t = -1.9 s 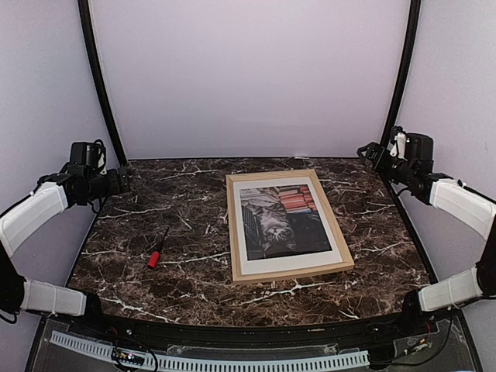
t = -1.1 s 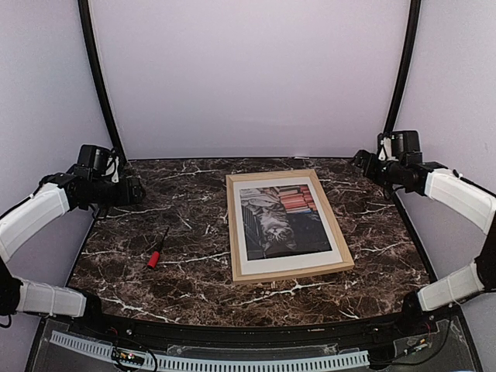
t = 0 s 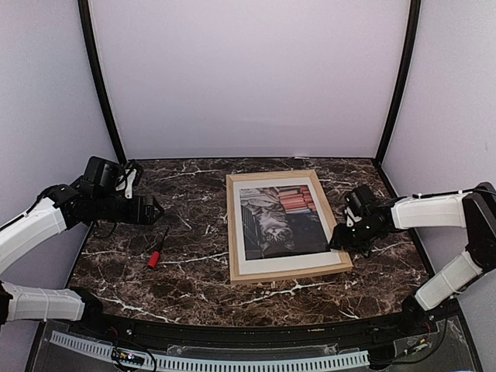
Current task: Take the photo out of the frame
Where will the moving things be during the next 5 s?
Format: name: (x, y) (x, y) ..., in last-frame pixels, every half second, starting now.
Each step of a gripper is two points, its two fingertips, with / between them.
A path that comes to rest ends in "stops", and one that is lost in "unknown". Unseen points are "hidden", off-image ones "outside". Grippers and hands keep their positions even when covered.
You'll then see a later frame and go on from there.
wooden picture frame: (282, 221) (249, 218) (235, 215) (229, 214) stops
red-handled screwdriver: (157, 251) (156, 252) (137, 260) (124, 267) (120, 269) stops
robot's left gripper: (139, 211)/(164, 212) (144, 212)/(167, 210) (149, 213)/(171, 211) (162, 219)/(184, 221) (197, 218)/(219, 228) (223, 238)/(246, 254) (234, 252)/(256, 271) (236, 260)/(254, 275) (240, 265)/(254, 276) (240, 270)/(249, 277) (242, 270)/(249, 275)
robot's right gripper: (329, 246)/(344, 248) (284, 260)/(298, 263) (232, 233)/(244, 238) (250, 206)/(269, 209) (297, 170)/(326, 178) (328, 175)/(357, 185) (342, 188)/(371, 196) (343, 190)/(372, 198) stops

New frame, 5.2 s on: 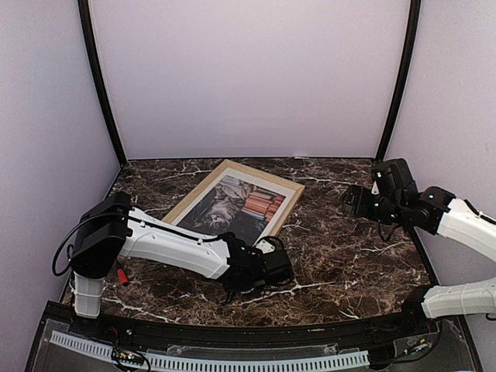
wooden picture frame: (231, 214) (236, 214) (244, 213) (252, 212) (261, 211) (265, 211) (269, 211) (271, 211) (273, 211) (278, 204) (296, 184)
robot's left gripper: (244, 270)/(251, 275) (249, 270)/(256, 275) (258, 267)/(265, 271) (265, 263)/(272, 268) (276, 260)/(283, 264) (281, 259)/(287, 264) (284, 260)/(290, 263) (293, 258)/(295, 259) (289, 242)/(308, 252) (243, 217)/(277, 233) (209, 215)/(242, 228)
robot's right gripper: (342, 198)/(371, 207) (334, 207)/(360, 219) (316, 211)/(334, 229) (307, 209)/(319, 228) (311, 209)/(319, 228) (310, 206)/(311, 222) (307, 201)/(307, 215) (308, 209)/(308, 215) (309, 206)/(310, 212) (317, 192)/(319, 199) (334, 165)/(338, 171)

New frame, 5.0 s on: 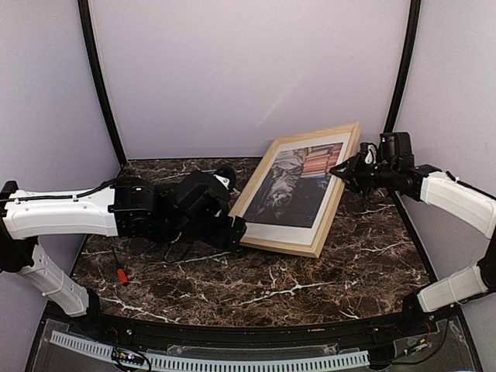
wooden picture frame: (294, 186) (325, 151) (333, 140) (318, 158) (294, 183) (277, 204) (267, 211) (264, 216) (260, 223) (257, 226) (256, 228)
robot's left gripper: (211, 216)/(245, 229) (194, 216)/(227, 228) (185, 217)/(217, 228) (159, 213)/(191, 218) (145, 215)/(175, 215) (138, 210)/(163, 198) (173, 200)/(185, 180) (192, 198)/(196, 179) (194, 207)/(197, 191) (193, 211)/(194, 202) (192, 215)/(194, 205)
robot's right gripper: (332, 170)/(336, 176) (352, 133)/(358, 137) (347, 117)/(356, 117) (315, 125)/(323, 119) (269, 167)/(275, 158) (249, 201)/(254, 191) (243, 208)/(248, 198) (238, 215)/(242, 205) (234, 222)/(238, 213) (233, 230)/(236, 221) (210, 246)/(230, 213)

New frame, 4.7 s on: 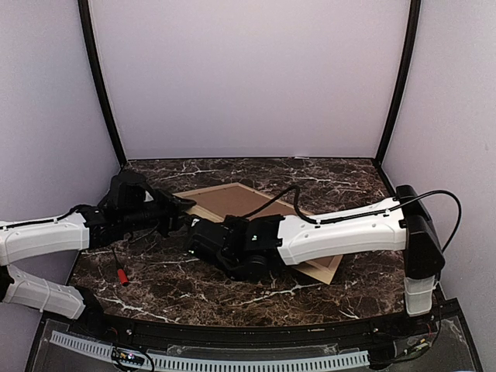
wooden picture frame: (257, 227) (255, 229) (255, 232) (254, 236) (253, 239) (251, 244) stops
robot's left gripper: (193, 212)/(194, 203) (192, 216)/(194, 206) (184, 223)/(185, 214) (180, 235)/(181, 226) (177, 242)/(179, 234) (175, 253)/(178, 245) (173, 259)/(177, 252) (164, 264)/(175, 250) (146, 254)/(168, 240) (156, 219)/(184, 218) (190, 206)/(211, 215)
robot's right gripper: (229, 233)/(235, 219) (200, 254)/(220, 220) (216, 214)/(248, 191) (318, 212)/(345, 225) (336, 250)/(352, 264) (326, 254)/(337, 262) (326, 255)/(332, 259) (326, 252)/(334, 258) (324, 241)/(343, 252) (328, 240)/(348, 252) (328, 243)/(347, 254)

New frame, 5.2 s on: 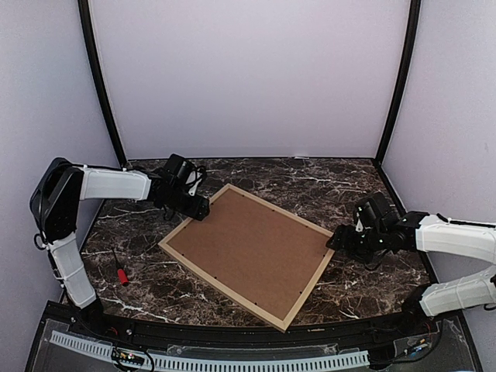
robot's left gripper: (190, 205)/(208, 213) (195, 210)/(205, 214) (196, 210)/(201, 211) (191, 215)/(196, 216) (185, 224)/(191, 225) (186, 229)/(191, 229) (185, 231)/(189, 230) (184, 231)/(187, 230) (177, 232)/(180, 231) (166, 243)/(183, 239) (155, 209)/(184, 210)
robot's right gripper: (328, 244)/(347, 254) (327, 245)/(346, 255) (326, 247)/(344, 256) (326, 243)/(344, 251) (324, 243)/(343, 252) (321, 245)/(340, 253) (314, 246)/(333, 253) (312, 248)/(331, 254) (302, 232)/(322, 236) (291, 201)/(311, 204) (306, 183)/(327, 187)

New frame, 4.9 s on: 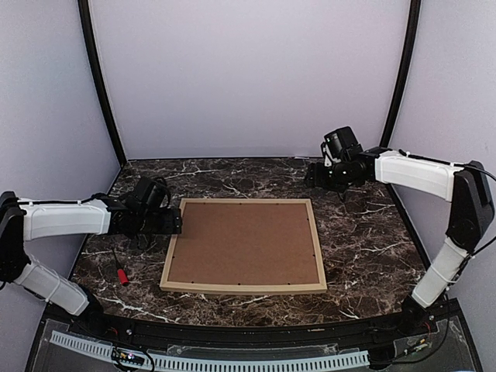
robot's left gripper: (156, 222)/(182, 221) (156, 184)/(185, 186) (171, 174)/(197, 180) (162, 147)/(190, 152) (120, 189)/(149, 184) (101, 261)/(123, 250) (114, 278)/(129, 268) (115, 278)/(129, 270) (121, 278)/(130, 272) (123, 276)/(129, 272) (124, 274)/(130, 270)
robot's right gripper: (305, 181)/(325, 185) (311, 191)/(332, 194) (312, 191)/(332, 194) (306, 190)/(326, 193) (285, 187)/(306, 189) (284, 206)/(304, 207) (289, 211)/(309, 213) (294, 215)/(314, 218) (307, 238)/(323, 239) (314, 244)/(320, 244) (317, 240)/(322, 240)

